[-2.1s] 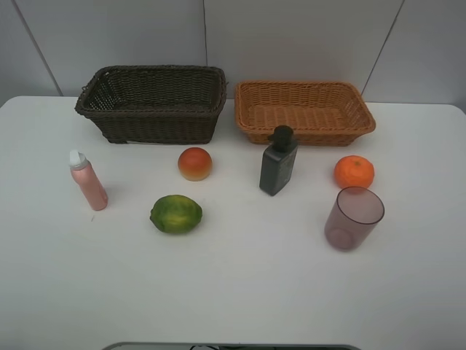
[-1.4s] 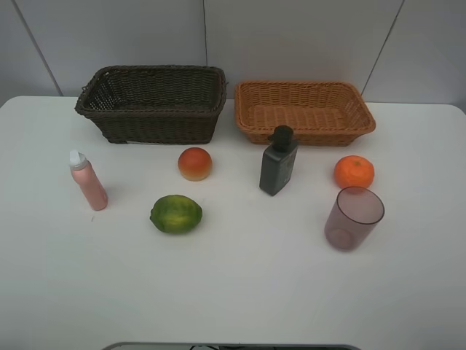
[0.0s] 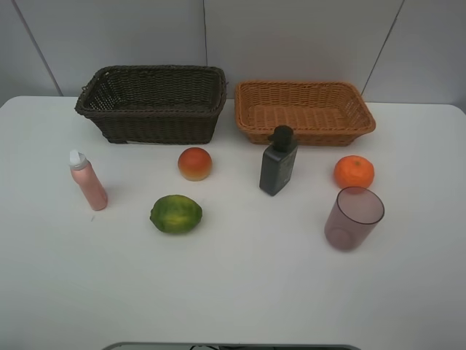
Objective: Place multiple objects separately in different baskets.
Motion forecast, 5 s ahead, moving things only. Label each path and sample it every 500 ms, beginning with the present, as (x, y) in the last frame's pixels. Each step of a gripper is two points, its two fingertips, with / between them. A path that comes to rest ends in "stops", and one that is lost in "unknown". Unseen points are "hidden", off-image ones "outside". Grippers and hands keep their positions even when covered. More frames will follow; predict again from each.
orange: (354, 172) (354, 172) (354, 172) (354, 172) (354, 172) (354, 172) (354, 172) (354, 172) (354, 172) (355, 171) (377, 144)
gripper: outside outside (357, 143)/(403, 140) (345, 150)/(389, 148) (339, 165)/(382, 163) (335, 173)/(378, 171) (333, 178)/(376, 176) (331, 180)/(374, 177) (331, 180)/(374, 177) (333, 179)/(374, 176) (350, 150)/(397, 146)

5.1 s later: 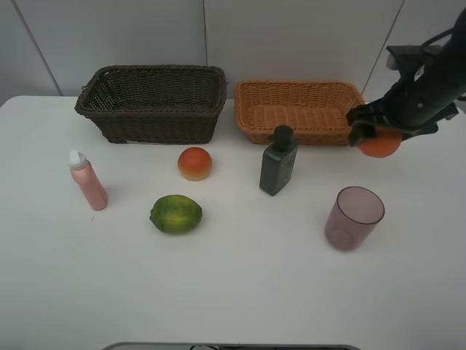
orange: (380, 139) (369, 82) (343, 89) (322, 111) (316, 112) stops
gripper: (352, 145)/(400, 141) (343, 90)/(390, 83) (320, 94)/(361, 88) (303, 115)/(339, 109) (301, 112)/(337, 107) (300, 100)/(338, 95) (294, 90)/(336, 84) (283, 98)/(331, 101) (273, 107)/(325, 118) (265, 119)/(320, 133) (261, 133)/(313, 146)

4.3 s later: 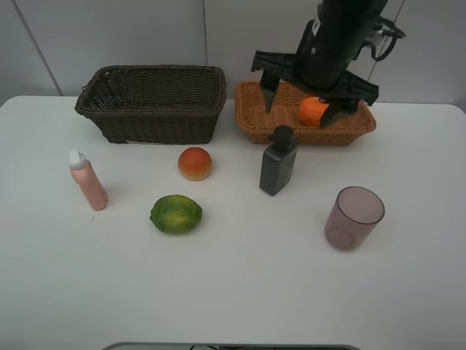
dark pump bottle: (278, 163) (278, 163) (278, 163) (278, 163) (278, 163) (280, 158) (268, 123) (232, 74) (211, 78) (191, 82) (189, 92)
gripper: (267, 112)/(323, 127) (263, 127)/(316, 140) (259, 141)/(309, 153) (254, 155)/(302, 166) (262, 158)/(296, 165) (268, 155)/(294, 158) (254, 120)/(281, 122) (216, 69)/(241, 72) (198, 76)/(219, 79) (181, 83)/(198, 85) (176, 85)/(198, 86)

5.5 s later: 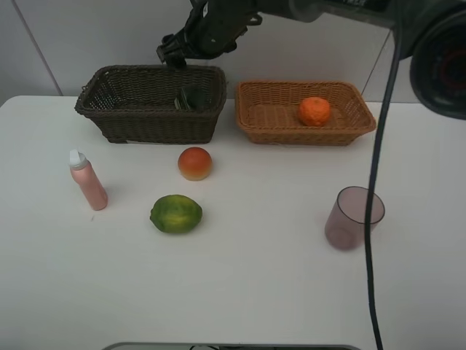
translucent purple cup: (354, 218) (354, 218) (354, 218) (354, 218) (354, 218) (354, 218) (357, 210) (354, 200) (287, 127) (207, 76) (166, 63)
gripper: (173, 76)/(206, 74) (205, 81)/(247, 72) (304, 127)/(347, 113) (349, 176)/(392, 160) (358, 206)/(398, 189) (354, 215)/(389, 200) (363, 209)/(369, 208) (360, 197)/(366, 197) (297, 121)/(304, 121) (216, 70)/(223, 69) (177, 59)/(182, 57)

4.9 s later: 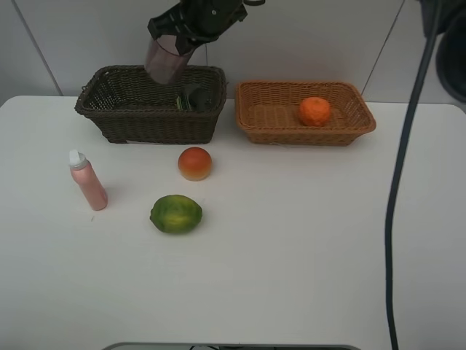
dark pump bottle: (193, 101) (193, 101) (193, 101) (202, 102) (202, 102) hidden hidden hidden hidden hidden hidden
translucent purple cup: (169, 58) (159, 76) (160, 95) (167, 98) (170, 101) (170, 101) hidden (170, 101) stops
gripper: (179, 54)/(184, 52) (170, 73)/(176, 72) (172, 93)/(177, 92) (156, 84)/(187, 81) (171, 77)/(210, 69) (194, 128)/(217, 112) (179, 200)/(193, 179) (167, 231)/(181, 207) (168, 236)/(181, 209) (170, 238)/(181, 209) (173, 234)/(182, 205)

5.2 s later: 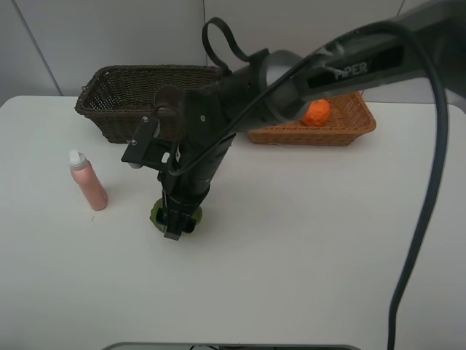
green lime: (176, 214) (176, 214) (177, 213) (177, 212) (179, 205) (201, 166) (280, 121) (280, 110) (277, 100) (259, 99) (256, 96)
gripper: (174, 233)/(183, 203) (175, 237)/(183, 206) (175, 237)/(183, 206) (175, 235)/(182, 205) (176, 227)/(185, 198) (193, 184)/(212, 158) (261, 130)/(299, 121) (262, 118)/(299, 111) (263, 108)/(298, 103) (262, 105)/(294, 102) (264, 100)/(297, 94)

